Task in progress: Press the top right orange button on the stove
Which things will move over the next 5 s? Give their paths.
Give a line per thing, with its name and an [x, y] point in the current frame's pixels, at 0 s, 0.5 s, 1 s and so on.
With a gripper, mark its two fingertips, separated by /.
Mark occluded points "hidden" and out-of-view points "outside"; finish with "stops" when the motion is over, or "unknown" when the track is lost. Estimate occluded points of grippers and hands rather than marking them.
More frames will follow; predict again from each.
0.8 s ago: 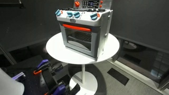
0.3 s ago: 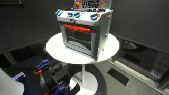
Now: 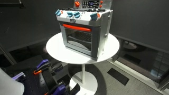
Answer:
black robot gripper: outside outside outside [98, 0]/[111, 2] [98, 2]/[111, 3] [96, 4]/[109, 6] [98, 4]/[111, 5] [100, 4]/[112, 4] [101, 3]/[113, 4] [101, 4]/[113, 4] [96, 3]/[108, 5]

